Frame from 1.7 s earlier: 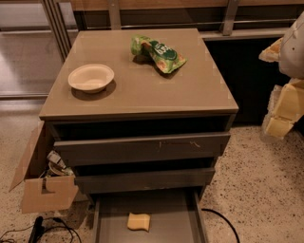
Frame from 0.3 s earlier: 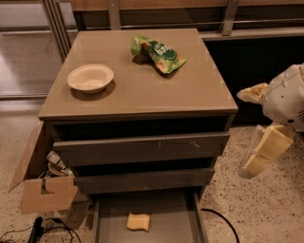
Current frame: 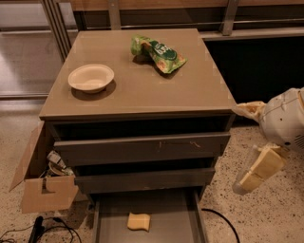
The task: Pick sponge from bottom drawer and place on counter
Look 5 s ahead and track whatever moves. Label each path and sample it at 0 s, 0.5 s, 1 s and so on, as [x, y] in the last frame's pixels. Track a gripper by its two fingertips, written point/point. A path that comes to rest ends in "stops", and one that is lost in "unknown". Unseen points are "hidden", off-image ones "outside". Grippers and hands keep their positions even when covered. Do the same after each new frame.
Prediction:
robot gripper: [233, 109]/[237, 191] [228, 118]/[232, 197] [226, 123]/[228, 201] [215, 146]/[213, 215] [207, 164]/[203, 228] [201, 174]/[196, 236] [197, 175]/[192, 234] [183, 178]/[177, 233] [176, 181]/[169, 233] [172, 183]/[164, 232] [166, 186]/[160, 233]

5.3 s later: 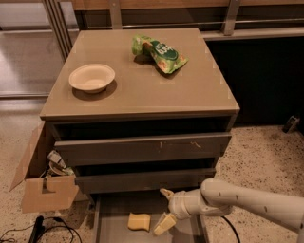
robot gripper: [160, 190]/[155, 233] [155, 197]/[150, 238] [152, 201]/[146, 241] [149, 202]/[143, 241] [149, 202]/[140, 241] [149, 203]/[139, 241] [146, 204]/[136, 241] [142, 208]/[134, 236] [139, 213]/[133, 232] [138, 214]/[133, 231] [138, 215]/[133, 231]

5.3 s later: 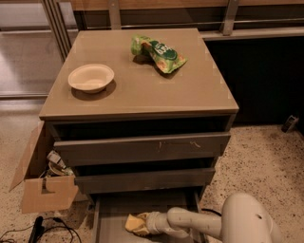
yellow sponge: [136, 224] [137, 225] [140, 227] [146, 227] [157, 220] [163, 213] [166, 206] [166, 186] [169, 175] [172, 167] [184, 150]
robot gripper: [137, 216]/[133, 231] [138, 217]/[134, 233] [142, 218]/[137, 236] [148, 217]/[144, 236] [158, 210]/[154, 230] [164, 203]/[159, 223] [166, 195]/[161, 215] [166, 175]/[163, 197] [167, 163]/[166, 186] [171, 155]/[169, 179] [181, 138]/[181, 163]

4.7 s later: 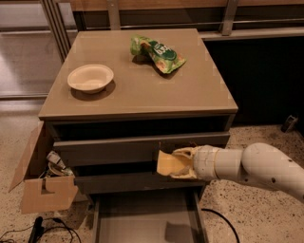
yellow sponge: [174, 164] [187, 139] [197, 105] [191, 89] [185, 74] [182, 62] [184, 59] [182, 72] [181, 79] stops
robot gripper: [172, 152]/[171, 176] [185, 126]/[184, 152] [198, 89]/[194, 119] [192, 73]/[188, 102] [186, 58]/[182, 85] [183, 47]/[178, 73] [186, 44]/[180, 69] [182, 58]/[178, 80] [181, 66]/[179, 87] [181, 69]/[179, 89] [181, 69]/[179, 89]

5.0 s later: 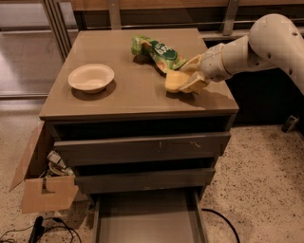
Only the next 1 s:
robot gripper: [181, 69]/[179, 89] [184, 59]/[179, 88] [190, 47]/[183, 99]

